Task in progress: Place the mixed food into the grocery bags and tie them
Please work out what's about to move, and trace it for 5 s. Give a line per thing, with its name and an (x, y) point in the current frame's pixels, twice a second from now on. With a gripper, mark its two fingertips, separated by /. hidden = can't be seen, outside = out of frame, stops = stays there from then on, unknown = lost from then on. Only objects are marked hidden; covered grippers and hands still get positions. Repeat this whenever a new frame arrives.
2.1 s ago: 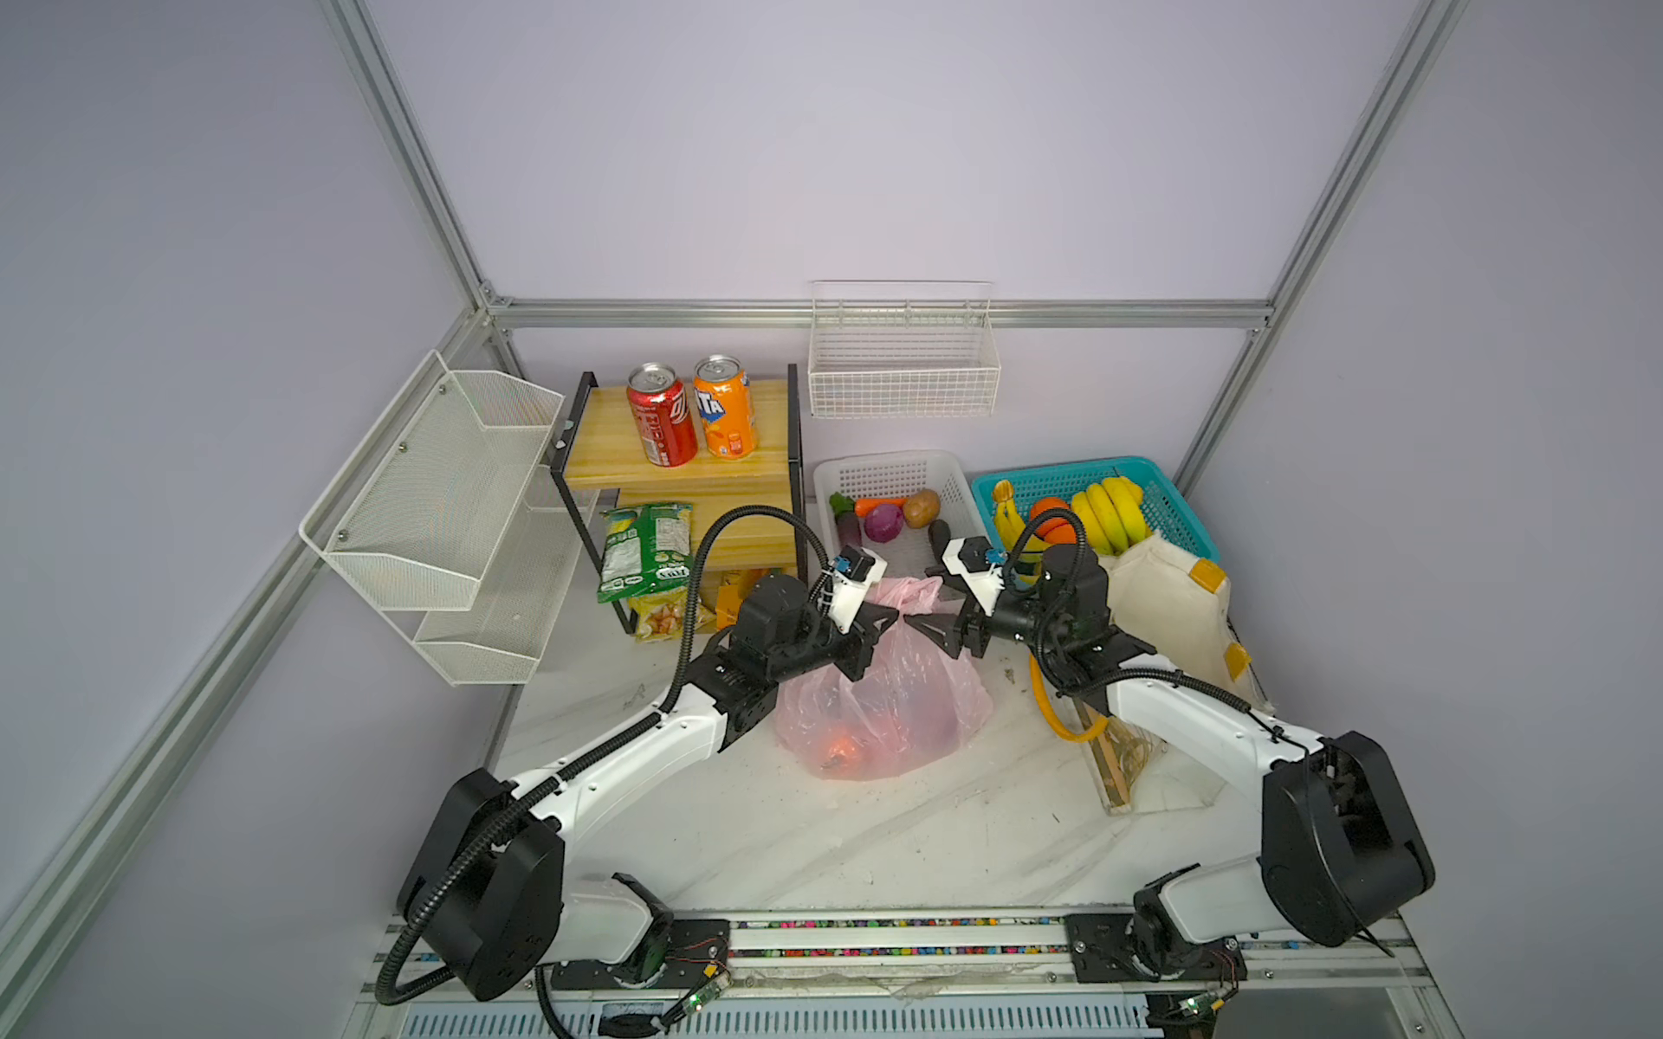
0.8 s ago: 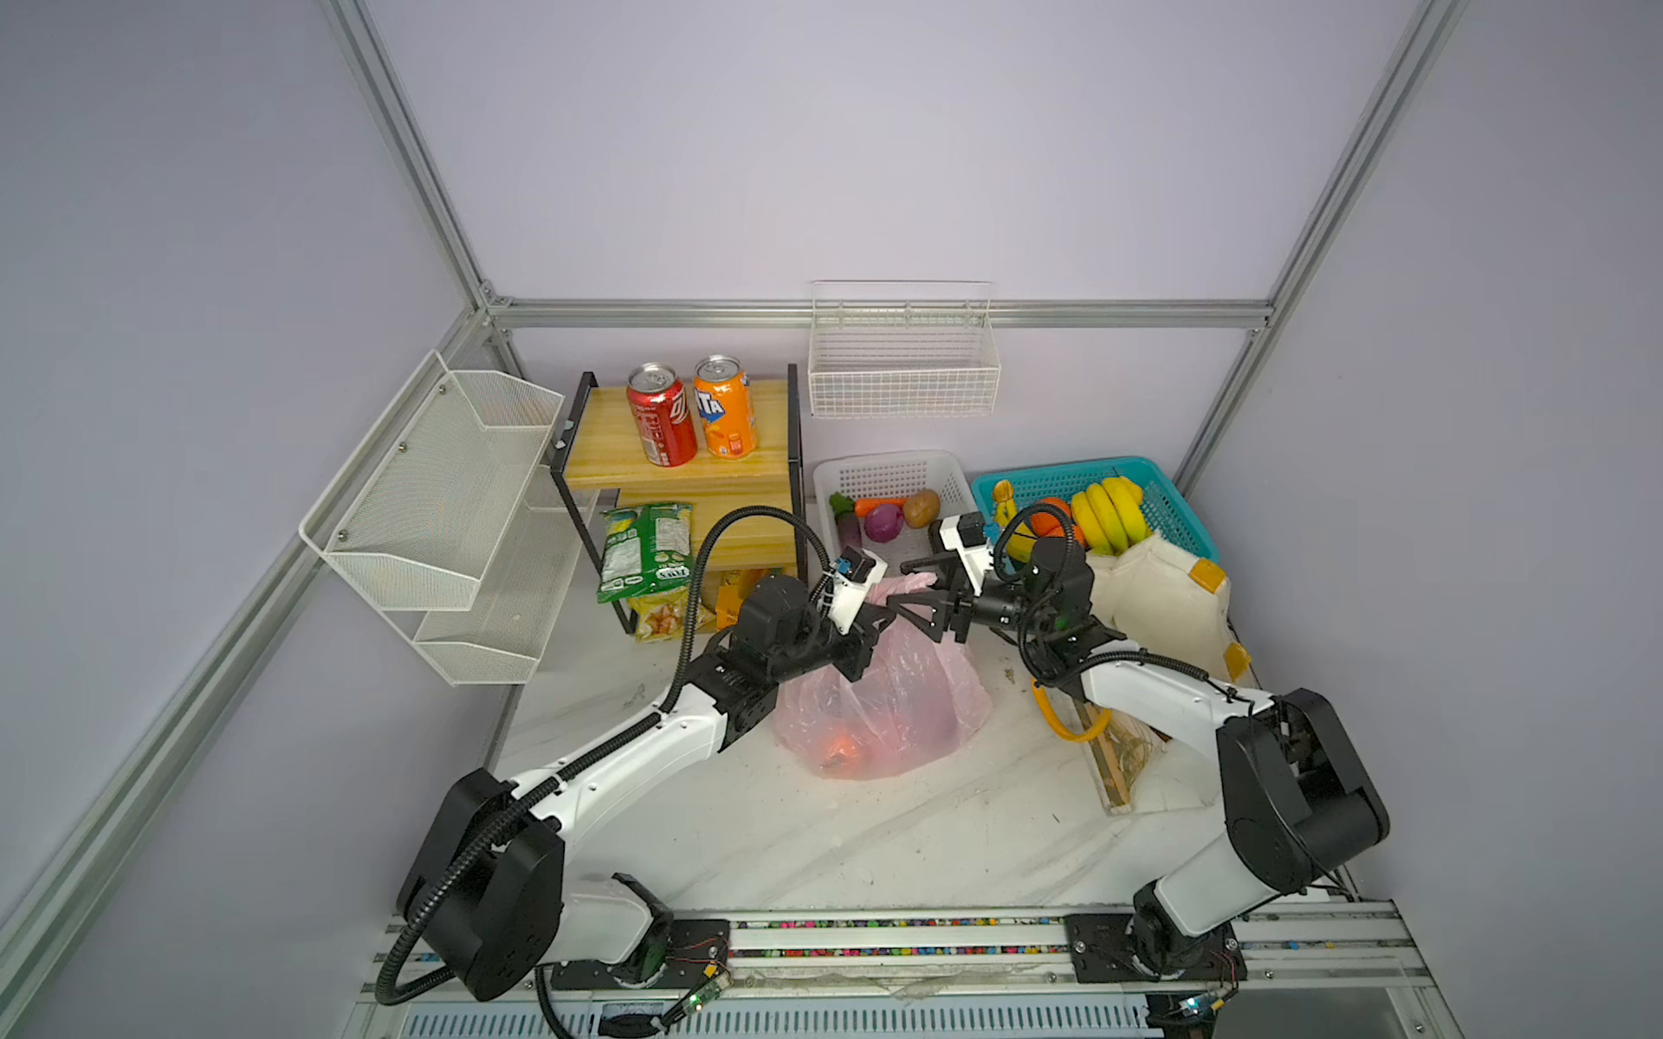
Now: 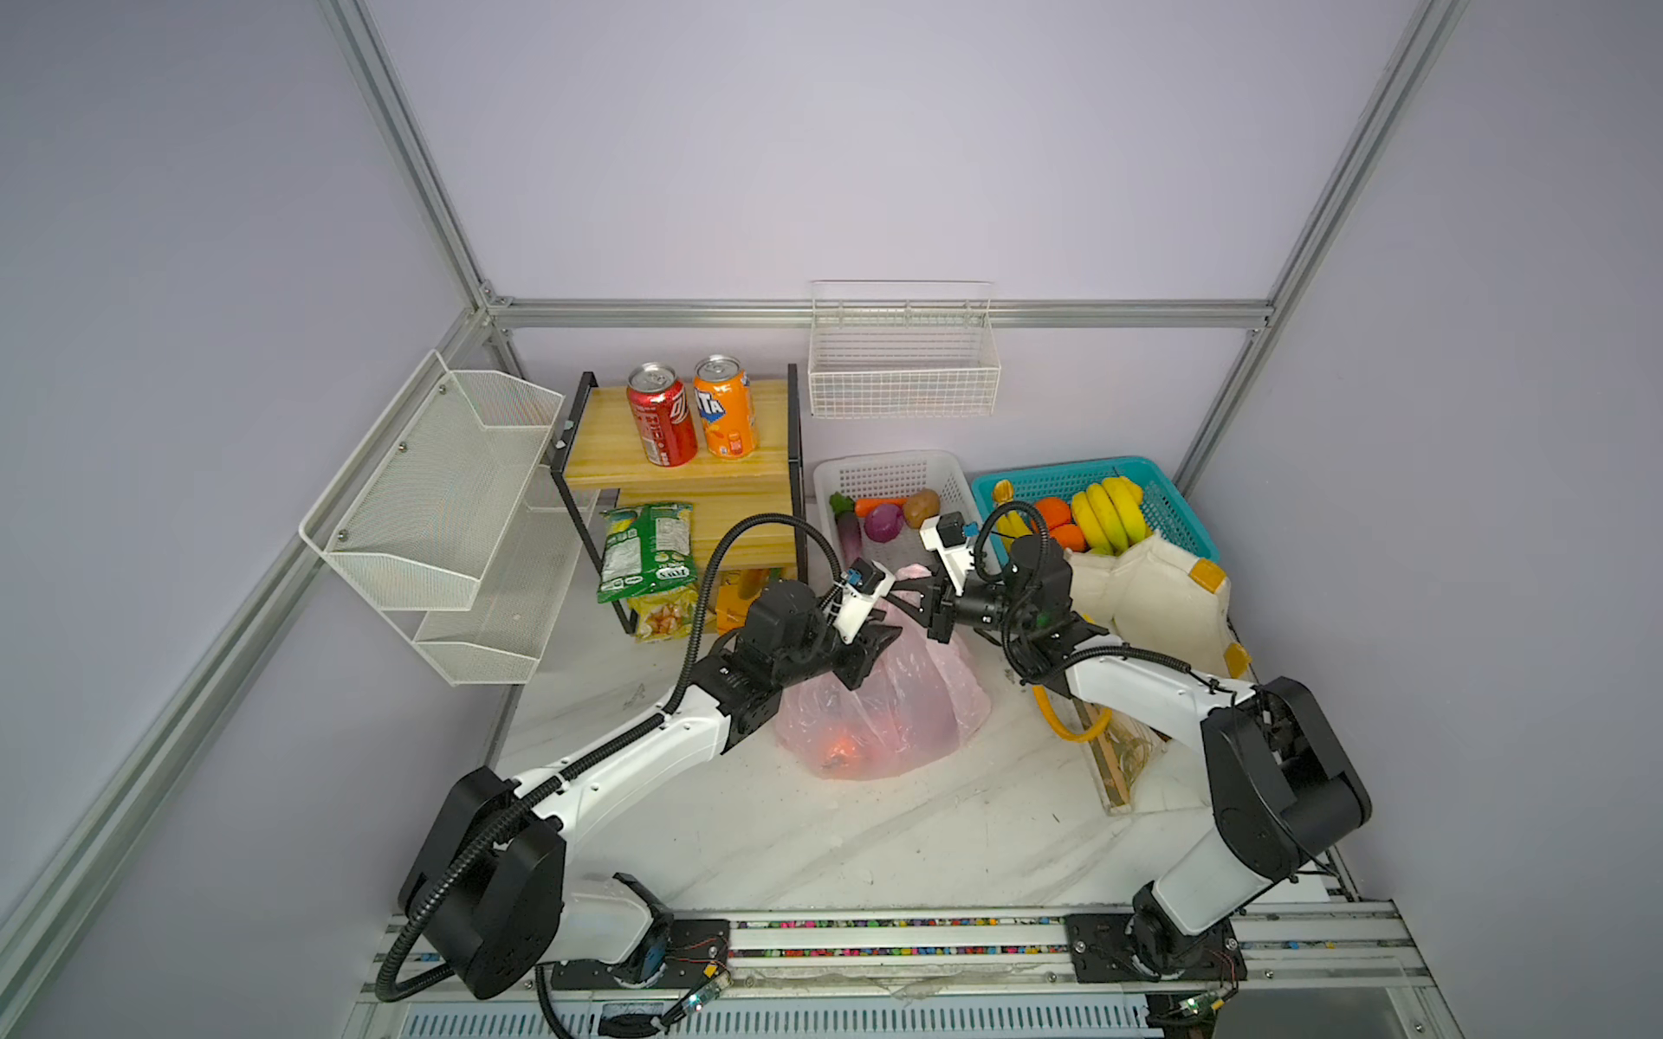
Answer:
robot's left gripper: (887, 617)/(901, 631) (839, 602)/(877, 639) (852, 603)/(887, 637) (855, 588)/(889, 636) (857, 585)/(885, 632) (855, 579)/(884, 630) (859, 589)/(876, 615) (864, 614)/(869, 620) (870, 624)/(871, 625) (850, 617)/(881, 646) (870, 590)/(906, 628)

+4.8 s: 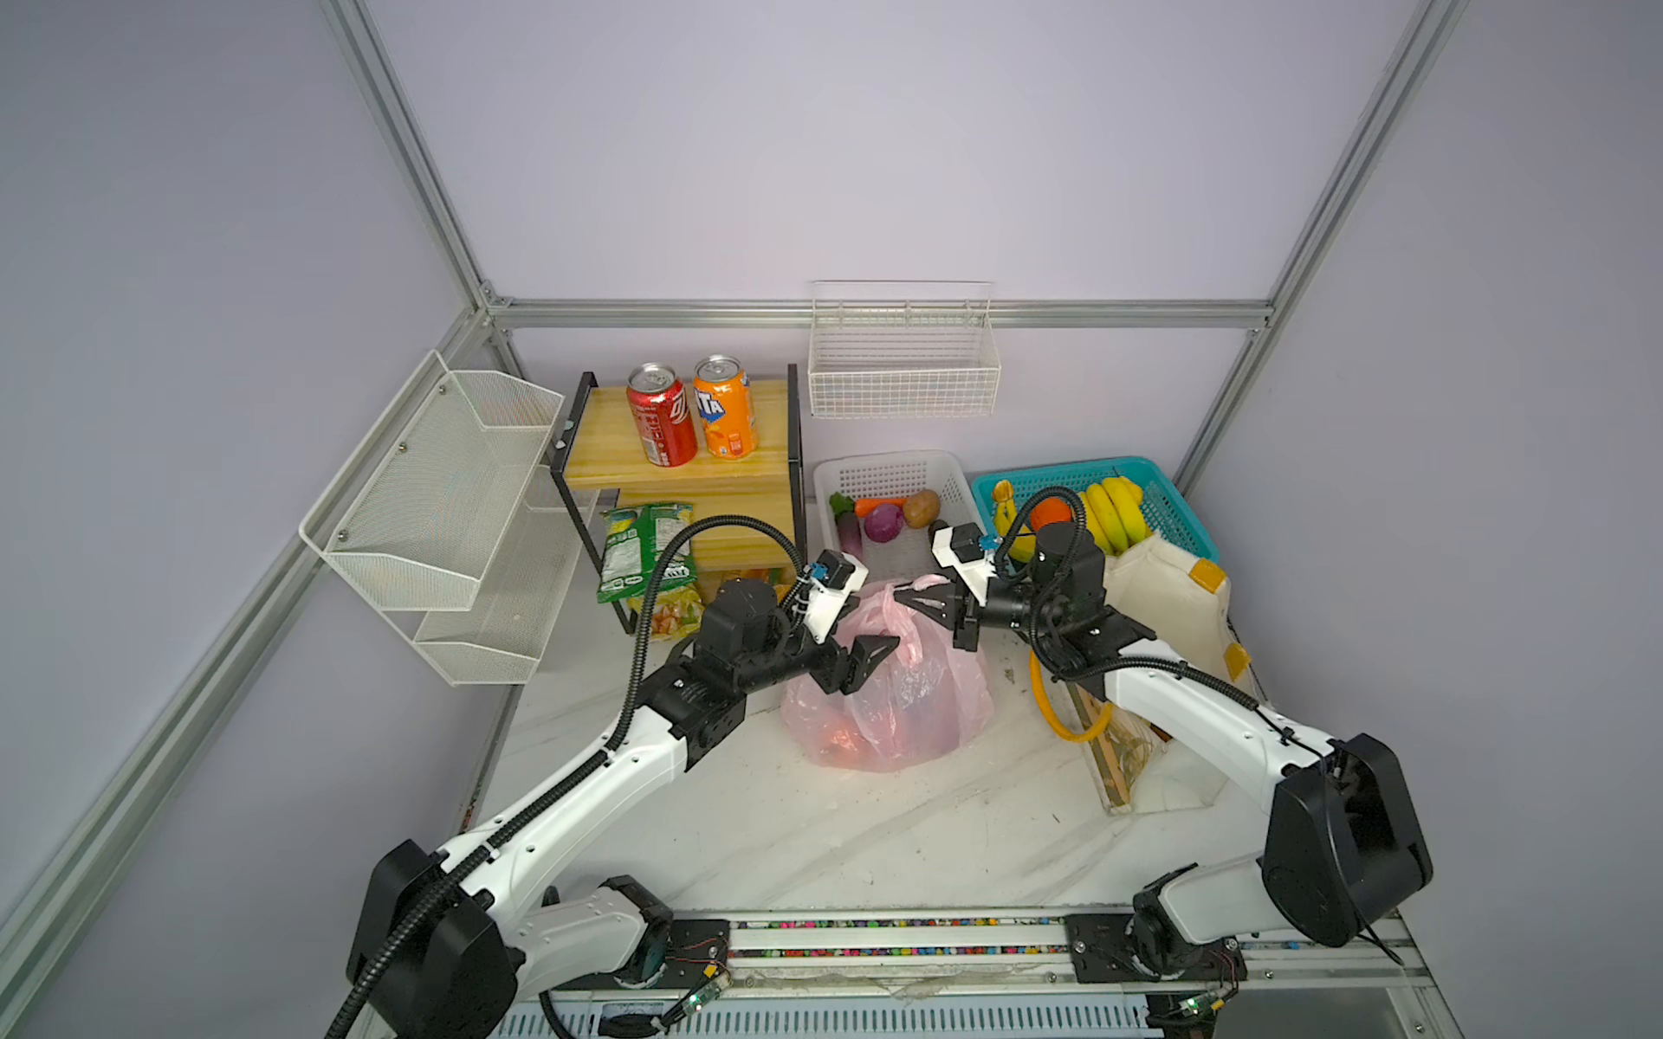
robot's left gripper: (861, 603)/(897, 640) (880, 600)/(904, 627) (888, 606)/(896, 617) (887, 604)/(888, 605) (889, 604)/(889, 605) (886, 602)/(888, 605) (861, 589)/(879, 616) (864, 593)/(869, 598) (868, 603)/(871, 606) (889, 616)/(892, 619) (907, 618)/(916, 627)

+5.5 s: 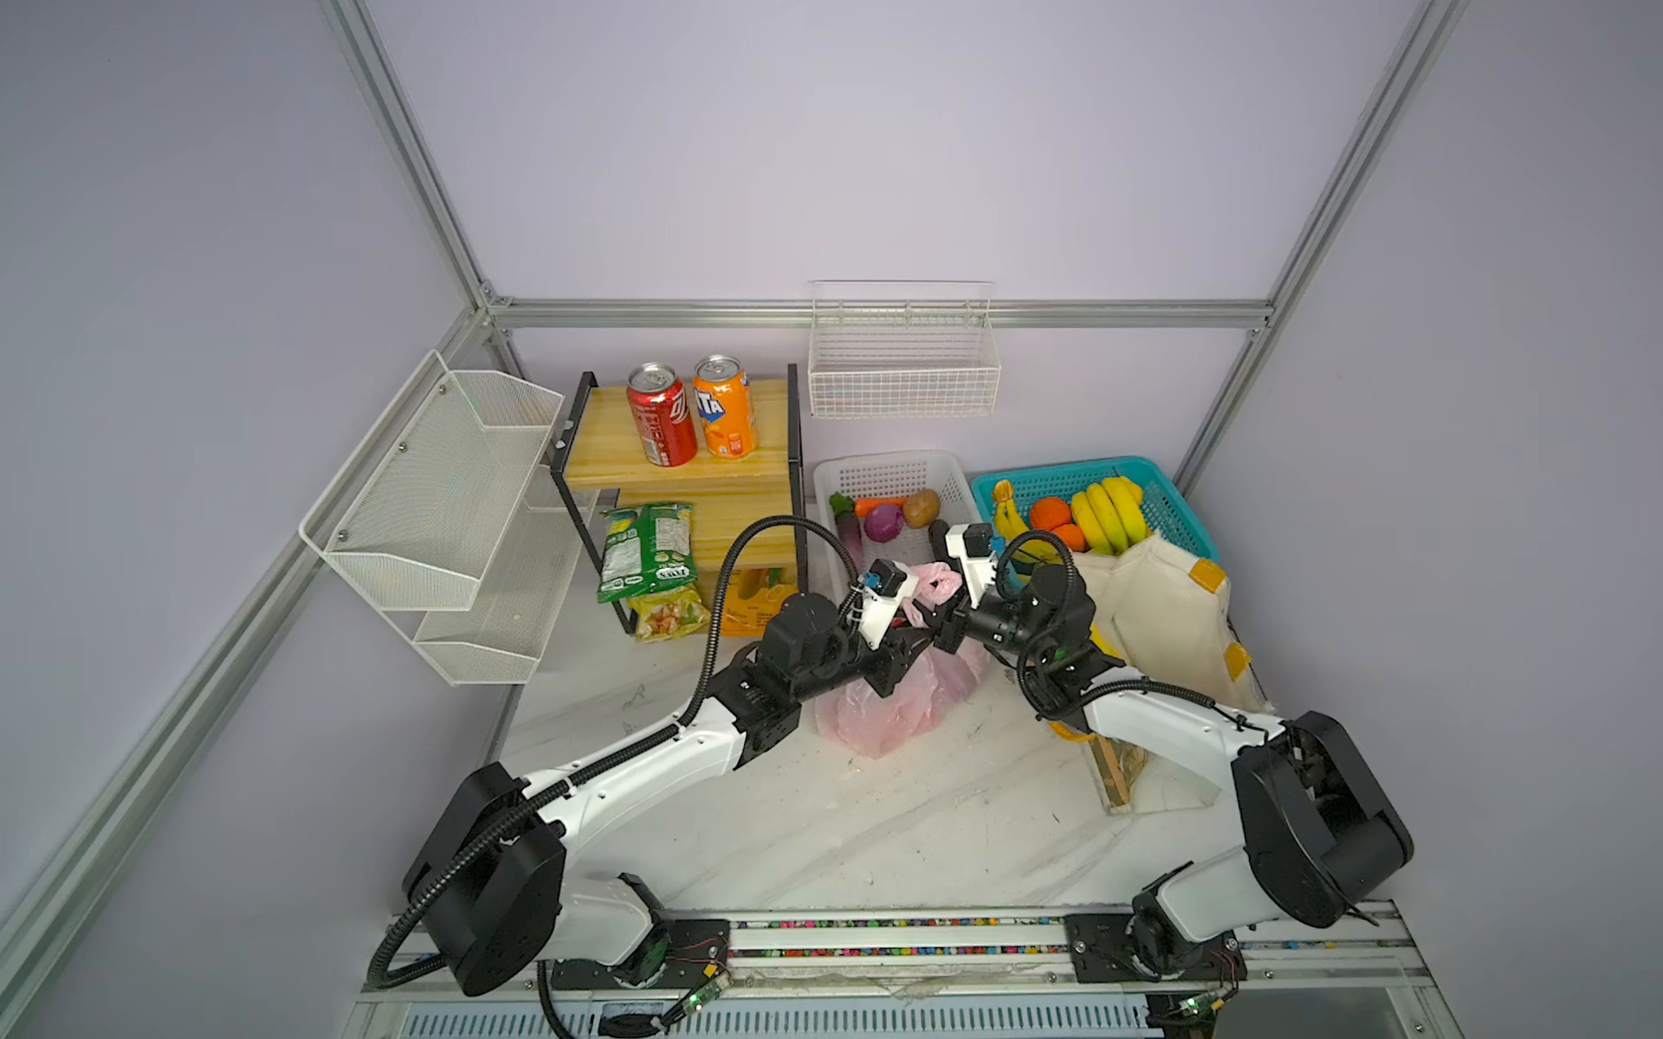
robot's left gripper: (923, 619)/(939, 635) (903, 641)/(935, 677) (843, 613)/(872, 635) (856, 636)/(872, 647) (897, 644)/(912, 659) (901, 640)/(918, 657) (876, 641)/(899, 662) (841, 616)/(862, 632) (863, 628)/(873, 636) (878, 632)/(894, 649) (902, 640)/(916, 659)
robot's right gripper: (893, 587)/(894, 586) (891, 615)/(891, 615) (892, 615)/(892, 614) (891, 614)/(891, 613) (882, 610)/(882, 609) (877, 611)/(878, 610) (878, 616)/(878, 615) (878, 617)/(878, 616) (878, 617)/(878, 616) (877, 606)/(877, 605) (868, 605)/(868, 604)

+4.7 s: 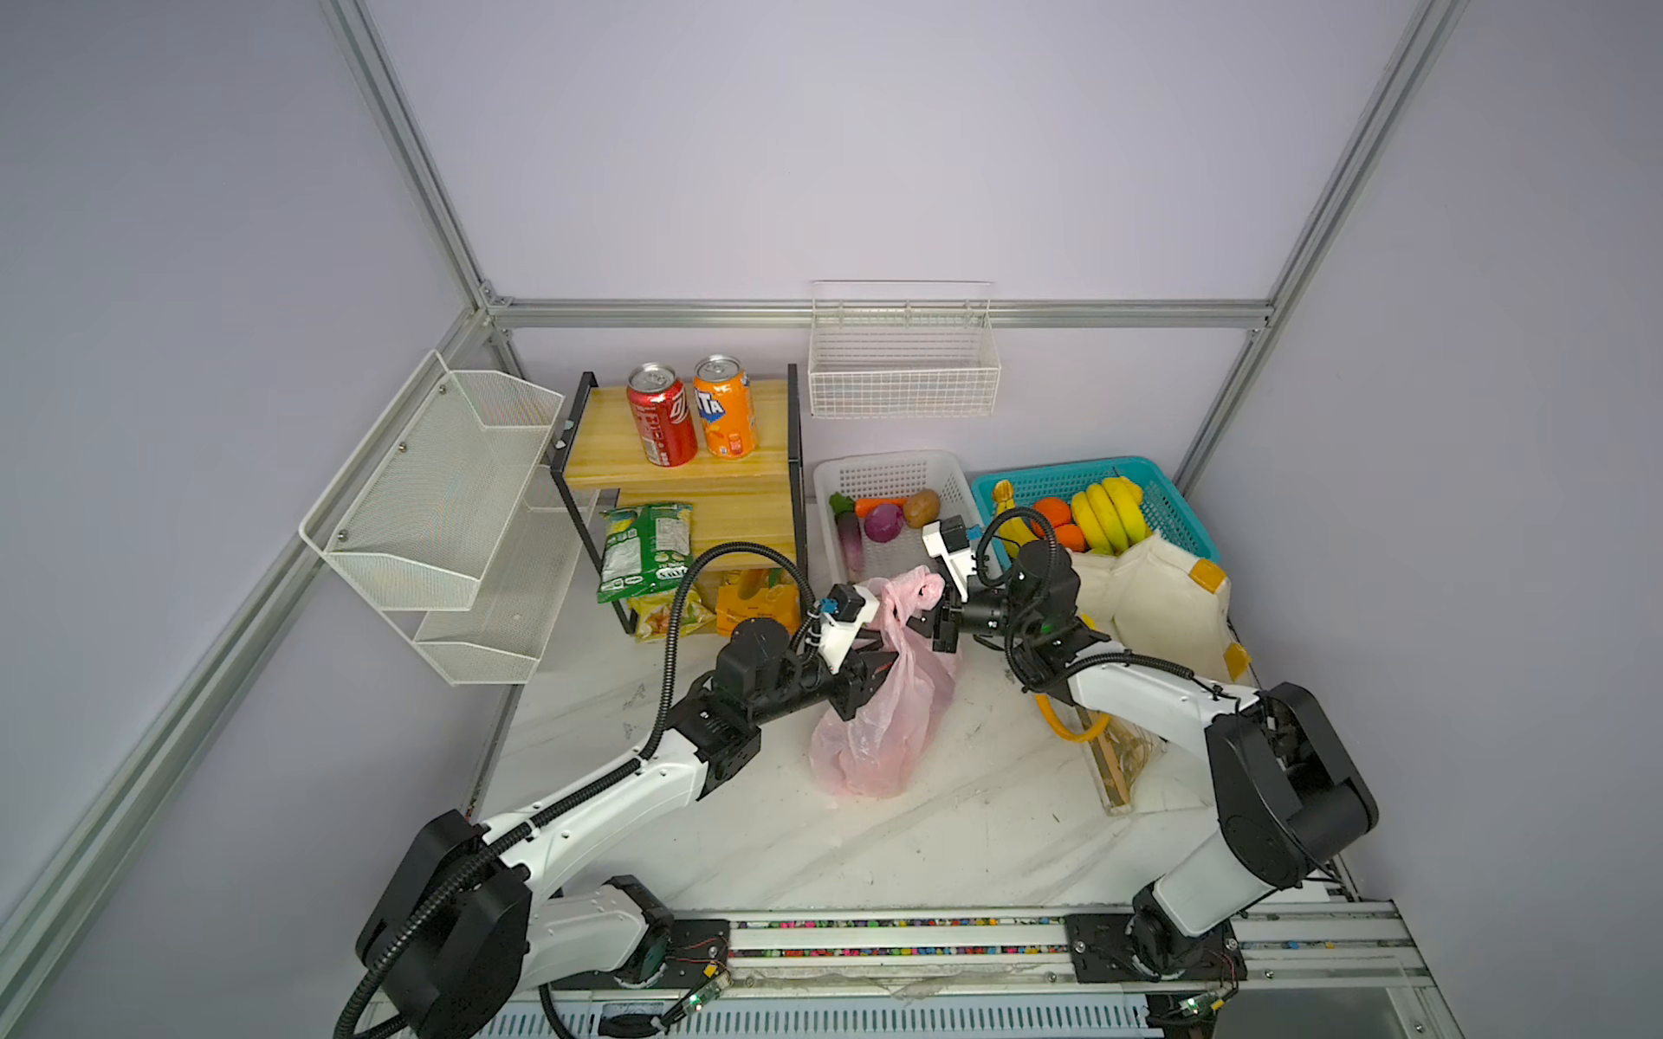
robot's left gripper: (892, 638)/(907, 656) (900, 636)/(918, 658) (867, 643)/(894, 672) (841, 634)/(861, 655) (841, 644)/(854, 654) (833, 619)/(853, 635) (845, 618)/(859, 629) (855, 627)/(869, 639) (879, 637)/(894, 652) (876, 625)/(896, 644) (851, 633)/(881, 662)

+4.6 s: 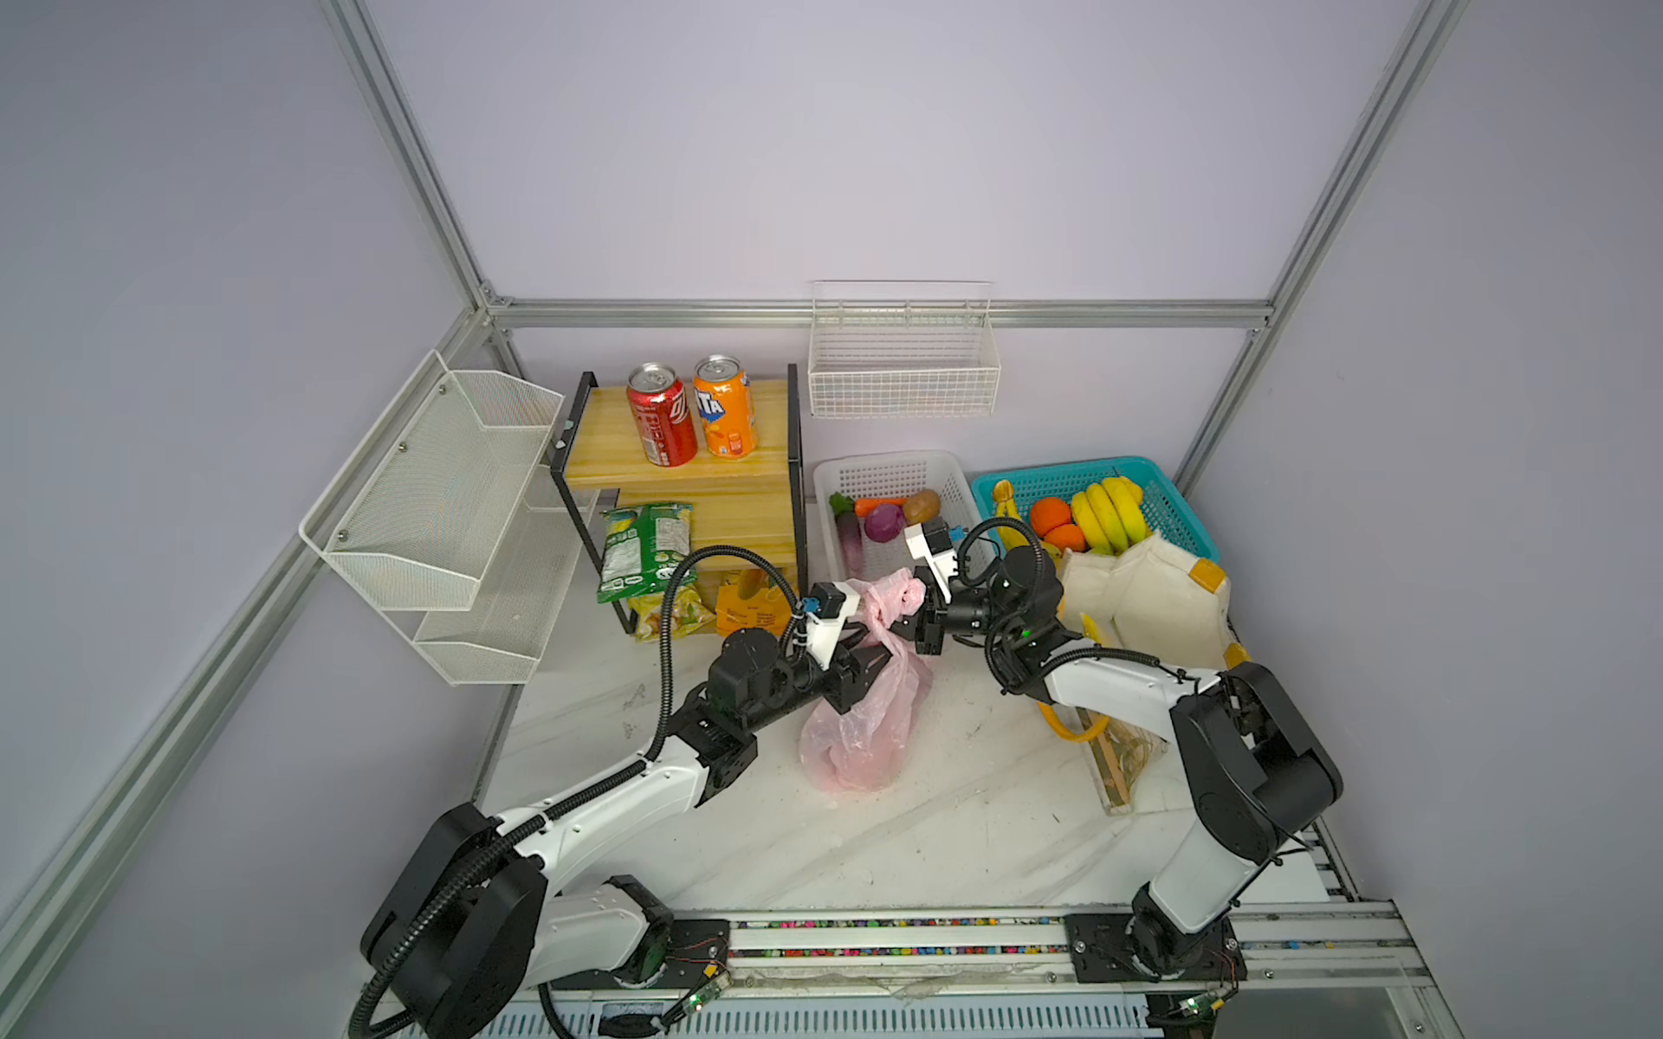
robot's left gripper: (874, 625)/(896, 646) (839, 634)/(871, 665) (825, 630)/(841, 646) (840, 640)/(853, 659) (852, 649)/(863, 666) (848, 631)/(857, 642) (836, 620)/(845, 630) (846, 617)/(856, 629) (848, 619)/(858, 632) (853, 617)/(860, 627) (853, 616)/(853, 617)

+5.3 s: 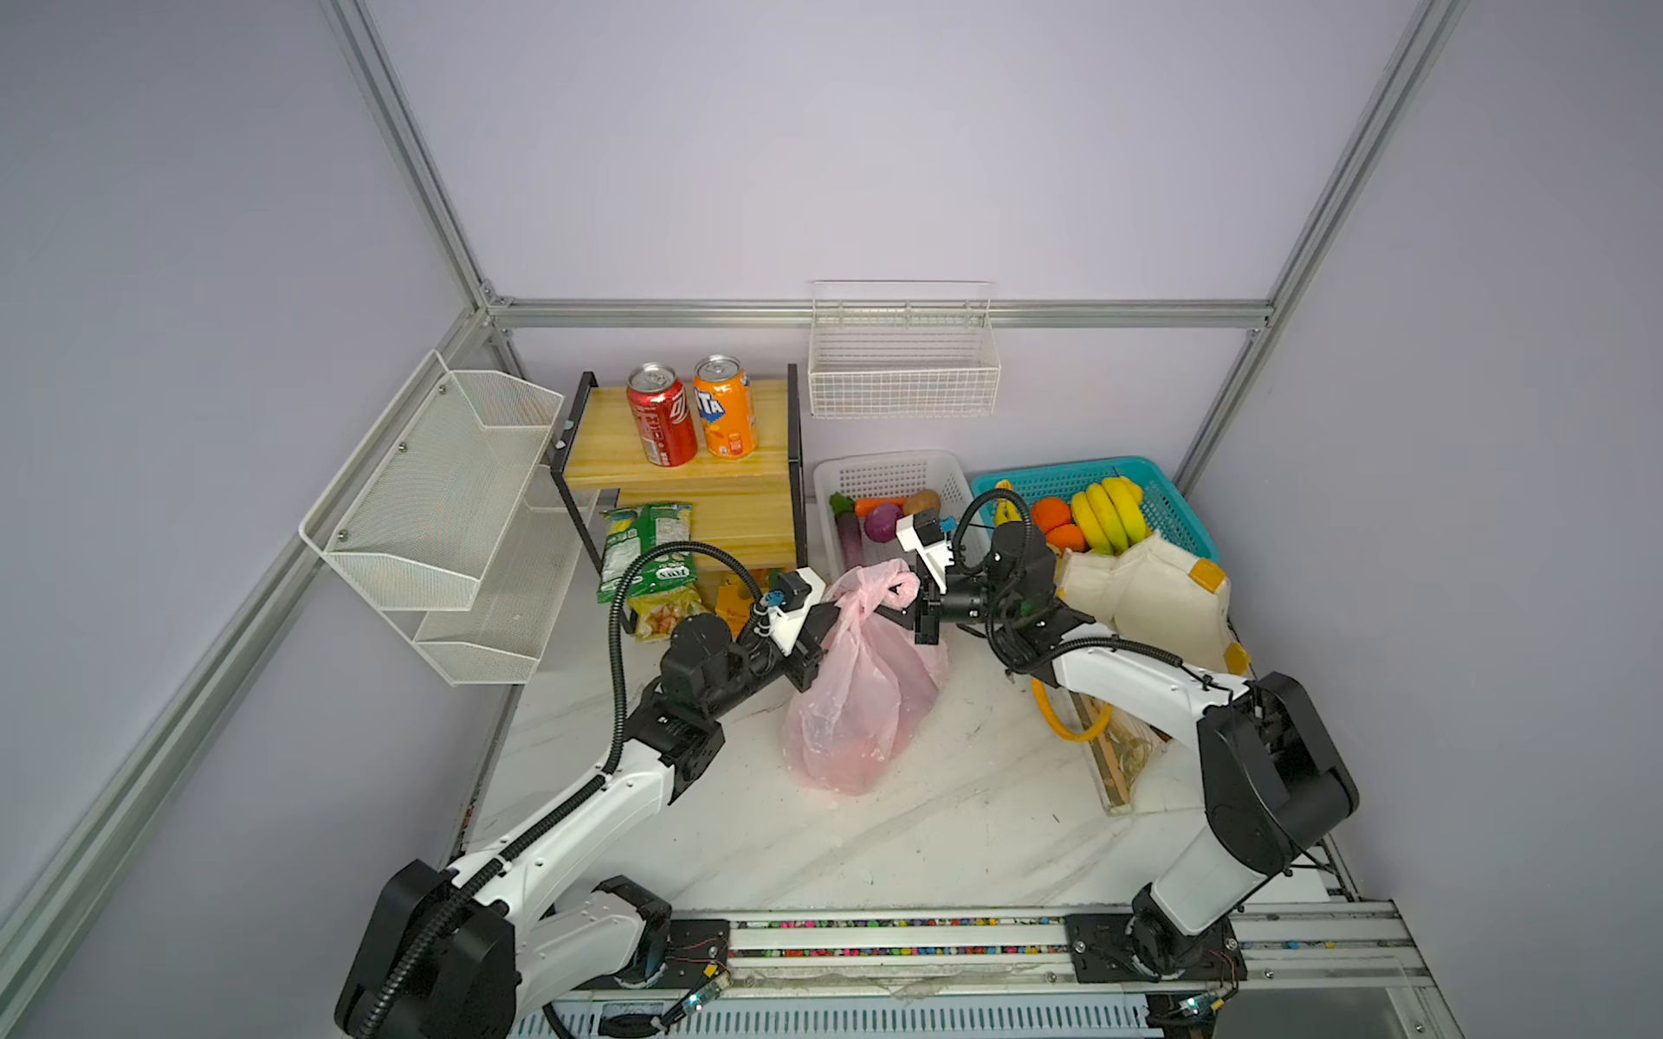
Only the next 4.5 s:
robot's left gripper: (843, 605)/(844, 606) (826, 599)/(827, 600) (820, 599)/(821, 599) (822, 602)/(823, 603) (823, 603)/(824, 604) (824, 603)/(825, 604) (802, 594)/(804, 595) (766, 598)/(767, 599) (738, 606)/(739, 606) (729, 628)/(730, 628)
robot's right gripper: (856, 596)/(856, 595) (862, 593)/(866, 584) (899, 589)/(928, 558) (923, 625)/(947, 600) (879, 627)/(895, 609) (881, 603)/(887, 596) (908, 604)/(909, 603) (945, 621)/(946, 621) (964, 654)/(965, 654) (972, 666)/(972, 665)

